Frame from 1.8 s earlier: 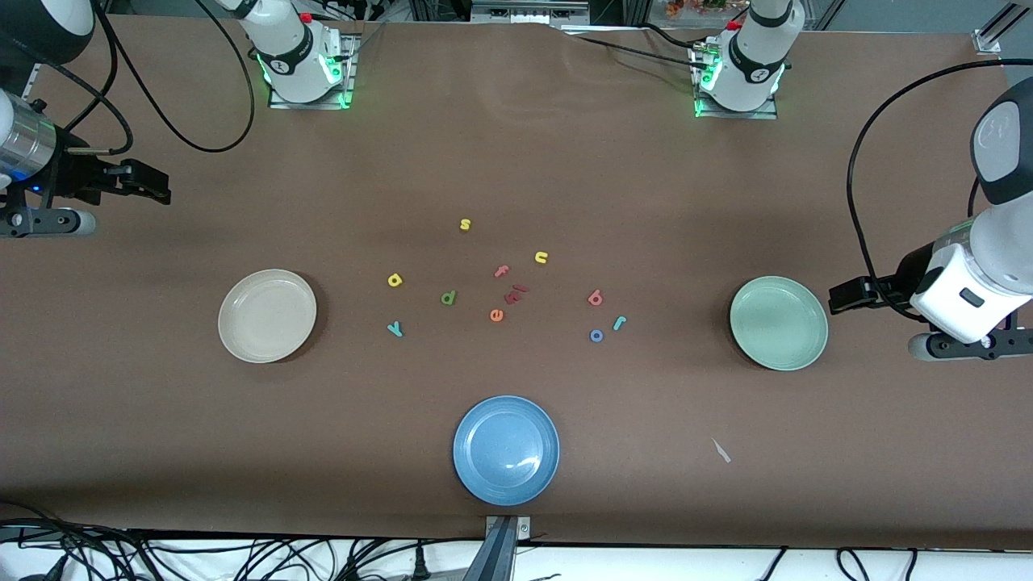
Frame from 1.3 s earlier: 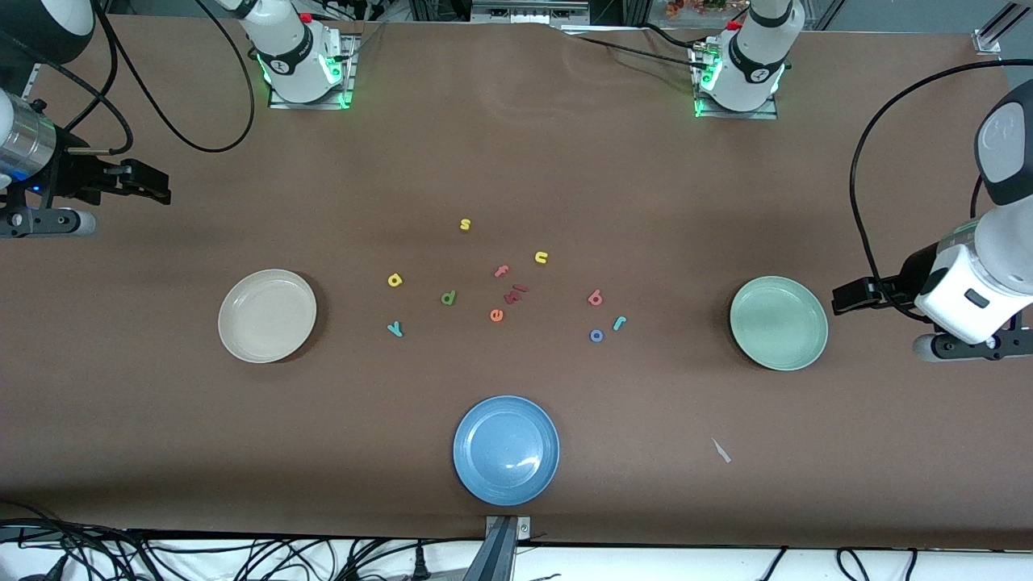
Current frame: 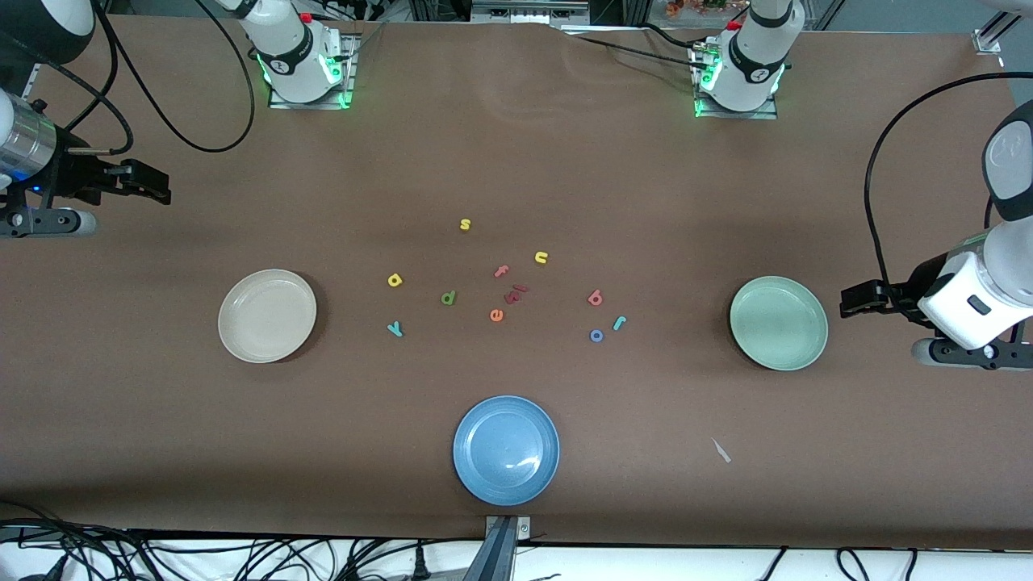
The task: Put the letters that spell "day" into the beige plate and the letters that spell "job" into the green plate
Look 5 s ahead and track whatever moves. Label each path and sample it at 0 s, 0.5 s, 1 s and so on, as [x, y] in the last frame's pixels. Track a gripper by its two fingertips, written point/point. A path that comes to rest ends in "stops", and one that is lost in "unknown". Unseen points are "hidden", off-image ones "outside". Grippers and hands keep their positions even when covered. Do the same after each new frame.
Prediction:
robot's left gripper: [844, 310]/[906, 314] [846, 310]/[908, 315] [843, 310]/[904, 315] [804, 309]/[860, 316] [738, 322]/[792, 328] [644, 333]/[686, 336] [612, 322]/[647, 324] [605, 326]/[633, 328] [605, 326]/[629, 327] [612, 326]/[622, 327] [615, 326]/[619, 327]
robot's right gripper: [103, 199]/[166, 198] [103, 199]/[166, 198] [103, 199]/[166, 198] [104, 199]/[167, 198] [104, 199]/[168, 198] [137, 207]/[200, 202] [214, 231]/[272, 220] [288, 254]/[342, 251] [319, 261]/[368, 263] [354, 263]/[399, 266] [369, 273]/[411, 275]

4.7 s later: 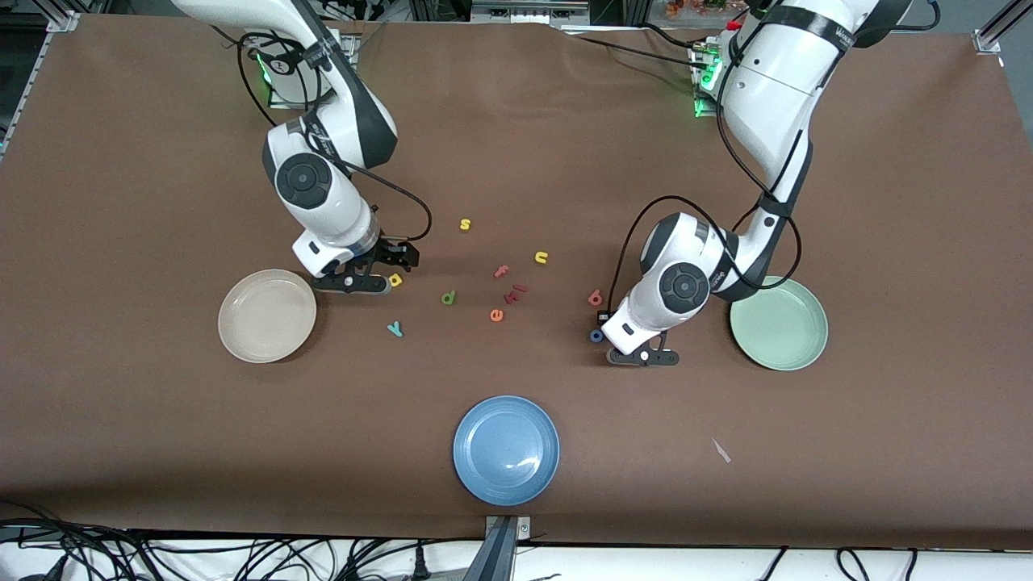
yellow letter d: [394, 279] [394, 279] [394, 279] [394, 279] [393, 280] [393, 280] [392, 282] [373, 290] [341, 302] hidden hidden
robot's left gripper: [615, 326]/[619, 327] [618, 330]/[621, 330] [705, 334]/[708, 334] [810, 330]/[814, 330] [814, 326]/[819, 325] [808, 330]/[821, 330] [727, 345]/[761, 339] [641, 331]/[675, 322] [591, 315]/[622, 305] [579, 307]/[608, 293] [583, 308]/[610, 292]
robot's right gripper: [362, 266]/[406, 268] [371, 273]/[412, 275] [373, 275]/[412, 277] [377, 277]/[408, 278] [379, 278]/[404, 280] [383, 279]/[400, 281] [385, 280]/[398, 281] [373, 289]/[387, 290] [302, 305]/[317, 304] [260, 309]/[287, 306] [285, 317]/[329, 310]

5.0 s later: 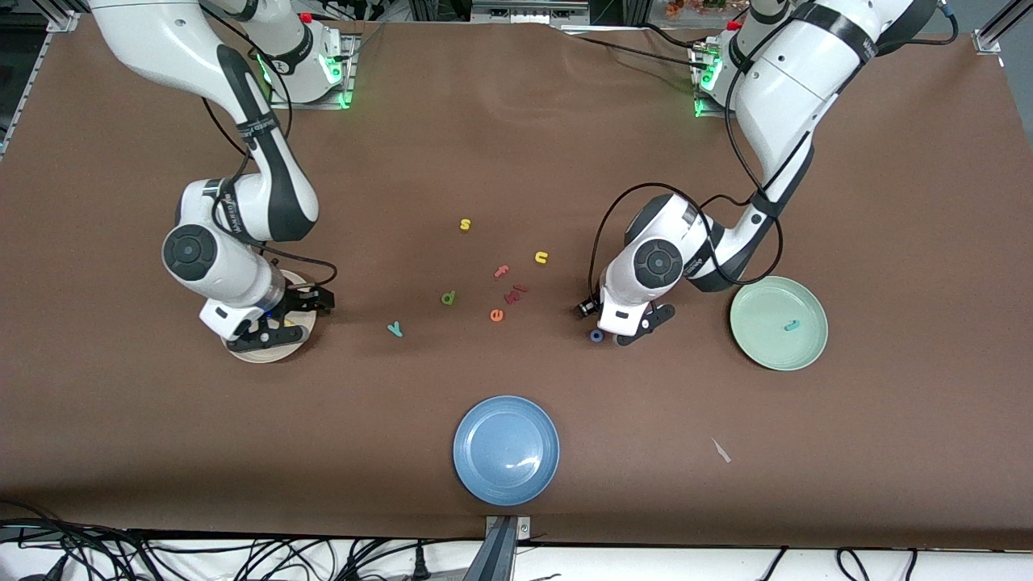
robot's left gripper: [583, 308]/[611, 292] [583, 305]/[604, 292] [584, 303]/[599, 294] [585, 301]/[595, 295] [606, 329]/[617, 323] [716, 350]/[729, 346] [774, 332]/[787, 330] [763, 330]/[786, 326] [703, 337]/[744, 327] [606, 352]/[645, 336] [582, 351]/[615, 338]
robot's right gripper: [281, 317]/[325, 310] [329, 325]/[372, 316] [348, 333]/[390, 323] [364, 330]/[405, 318] [365, 333]/[404, 320] [373, 333]/[403, 323] [379, 333]/[400, 327] [382, 333]/[396, 329] [384, 333]/[396, 329] [382, 334]/[393, 330] [330, 329]/[343, 327]

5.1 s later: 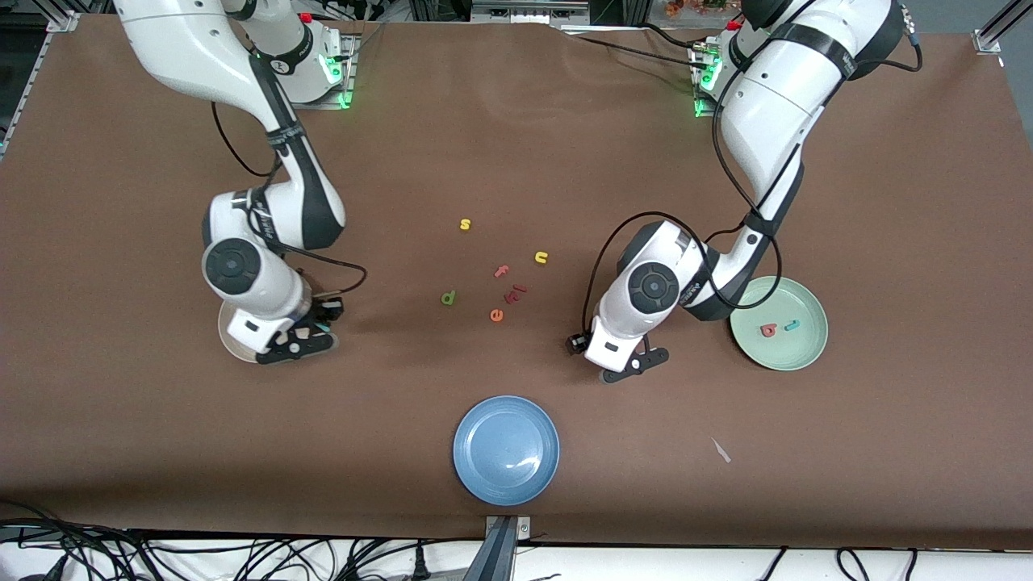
robot's left gripper: [576, 348]/[608, 336] [583, 346]/[605, 338] [580, 340]/[599, 333] [583, 338]/[601, 332] [591, 341]/[601, 337] [691, 347]/[704, 344] [780, 324]/[792, 324] [759, 310]/[776, 309] [783, 341]/[829, 337] [849, 359]/[904, 355] [864, 360]/[922, 359]
robot's right gripper: [314, 325]/[326, 322] [266, 312]/[278, 308] [288, 308]/[330, 304] [362, 298]/[404, 305] [410, 299]/[449, 311] [422, 294]/[459, 305] [430, 294]/[457, 302] [433, 295]/[454, 301] [439, 298]/[452, 302] [442, 298]/[453, 302] [410, 302]/[423, 305]

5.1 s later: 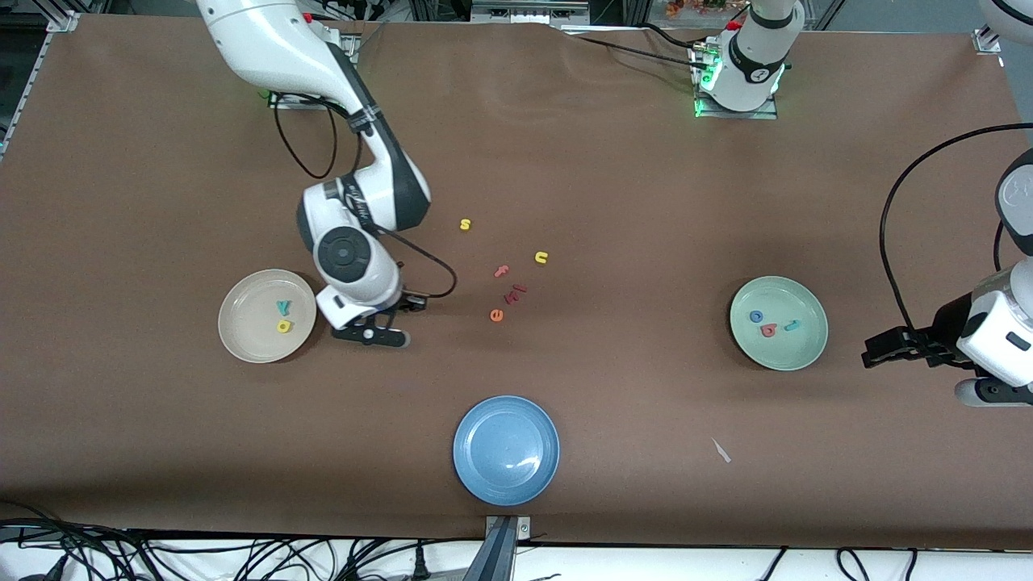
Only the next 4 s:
robot's left gripper: [866, 361]/[924, 360] [876, 355]/[938, 355] [872, 340]/[936, 342] [864, 320]/[934, 322] [844, 313]/[912, 316] [853, 309]/[921, 312] stops
robot's right gripper: [392, 306]/[405, 308] [326, 301]/[339, 301] [268, 306]/[282, 304] [258, 308]/[294, 304] [278, 298]/[323, 297] [287, 274]/[336, 274] [226, 216]/[281, 216] [149, 178]/[209, 179] [119, 180]/[181, 183]

